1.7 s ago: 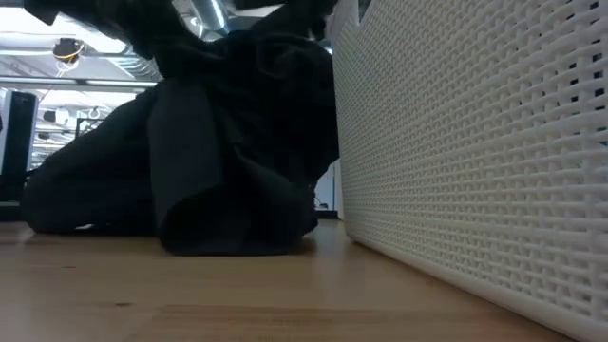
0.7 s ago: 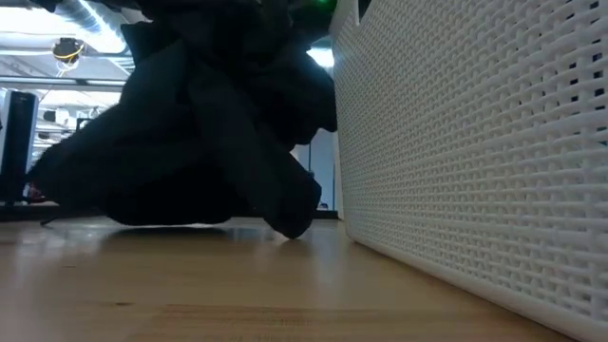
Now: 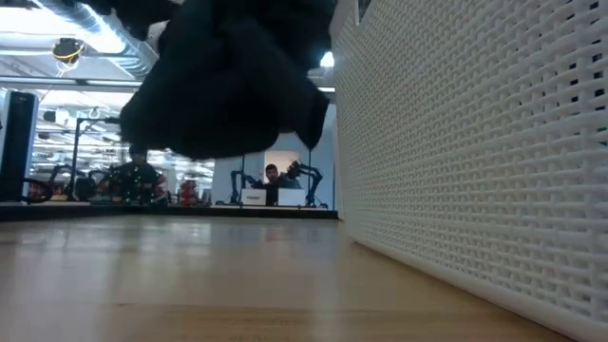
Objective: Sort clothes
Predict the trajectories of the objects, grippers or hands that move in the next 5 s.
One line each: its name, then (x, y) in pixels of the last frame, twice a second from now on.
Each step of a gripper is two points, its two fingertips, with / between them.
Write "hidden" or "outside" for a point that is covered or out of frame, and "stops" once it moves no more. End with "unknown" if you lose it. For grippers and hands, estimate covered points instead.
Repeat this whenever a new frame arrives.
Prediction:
black garment: (234, 74) (261, 28) hidden hidden (300, 21) (275, 17) hidden hidden (316, 21) (307, 30) (310, 22)
robot's left gripper: (185, 12)/outside (165, 47)/(154, 31) (166, 60)/(156, 44) (166, 61)/(157, 43) (168, 62)/(160, 45) (169, 63)/(161, 47) (173, 65)/(166, 49) (176, 70)/(169, 55) stops
robot's right gripper: outside outside outside outside outside (584, 61)/(582, 62) (603, 148)/(599, 146) outside outside outside outside

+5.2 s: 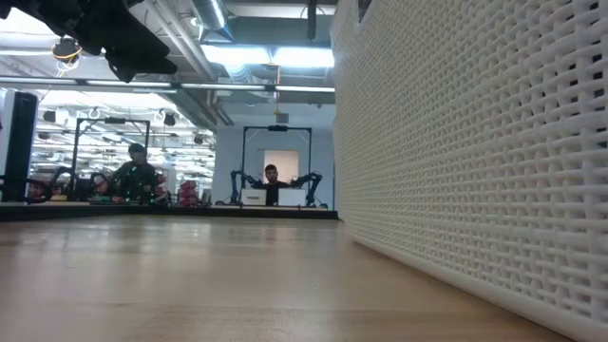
white woven plastic basket: (475, 150) (475, 150) (479, 149) (491, 143) stops
robot's left gripper: (176, 70)/(169, 55) (176, 70)/(169, 55) (176, 70)/(169, 55) (176, 71)/(169, 56) (175, 84)/(169, 69) (185, 64)/(178, 48) (172, 20)/(170, 18) (140, 19)/(139, 19) (142, 44)/(141, 43) (142, 38)/(142, 38) (141, 44)/(141, 44)
robot's right gripper: outside outside/(391, 20) (435, 119)/(430, 135) (473, 197)/(466, 197) (455, 92)/(445, 112) outside outside outside outside (504, 3)/(504, 3) (497, 10)/(496, 10)

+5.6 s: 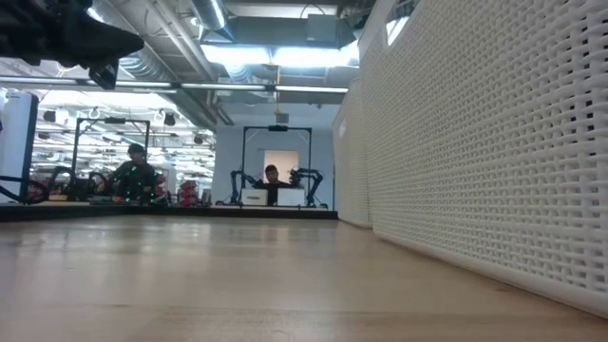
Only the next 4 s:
robot's left gripper: (142, 46)/(142, 46) (155, 66)/(155, 66) (154, 78)/(154, 78) stops

